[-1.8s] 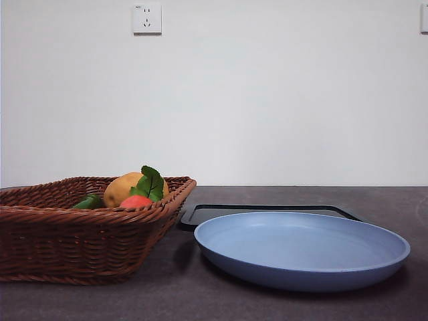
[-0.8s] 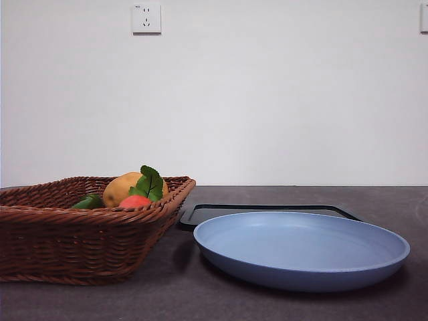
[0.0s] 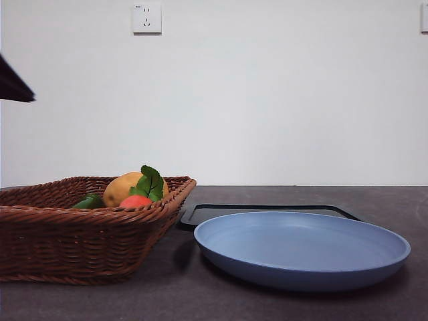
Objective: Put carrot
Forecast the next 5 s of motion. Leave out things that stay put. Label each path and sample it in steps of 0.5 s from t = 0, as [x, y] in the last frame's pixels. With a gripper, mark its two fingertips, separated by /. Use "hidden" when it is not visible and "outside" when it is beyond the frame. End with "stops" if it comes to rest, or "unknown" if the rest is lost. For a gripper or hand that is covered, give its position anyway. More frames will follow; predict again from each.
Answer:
orange carrot with green leaves: [132, 202] [132, 202] [132, 202] [132, 202] [132, 202] [132, 202] [129, 202] [209, 50] [278, 134] [330, 165] [325, 169]
blue plate: [302, 250] [302, 250] [302, 250] [307, 235] [325, 191] [329, 188] [330, 191] [330, 191] [332, 198] [328, 191] [308, 186]
left gripper: [34, 98]/[32, 96] [53, 114]/[71, 93] [58, 117]/[81, 92] [65, 112]/[97, 82] [89, 166]/[129, 150] [100, 218]/[137, 214] [100, 219]/[122, 215] [210, 69]/[229, 53] [278, 143]/[300, 142] [292, 161]/[329, 147] outside
right gripper: outside [401, 189]/[427, 203] [370, 229]/[408, 243] [381, 235]/[396, 245] [402, 193]/[410, 203] [406, 190]/[413, 200] [408, 193]/[415, 203] [408, 193]/[415, 203] [413, 200]/[420, 209] [409, 194]/[417, 203] [381, 181]/[390, 188]

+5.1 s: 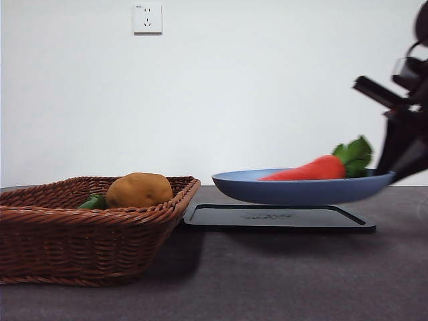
orange carrot with green leaves: [321, 169] [286, 189] [275, 197] stops
blue plate: [304, 186] [282, 202] [274, 208] stops
right gripper: [374, 178]/[384, 185] [335, 197]/[350, 205] [334, 165]/[343, 169] [352, 47]/[357, 48] [385, 40]/[388, 42] [397, 69]/[399, 74] stops

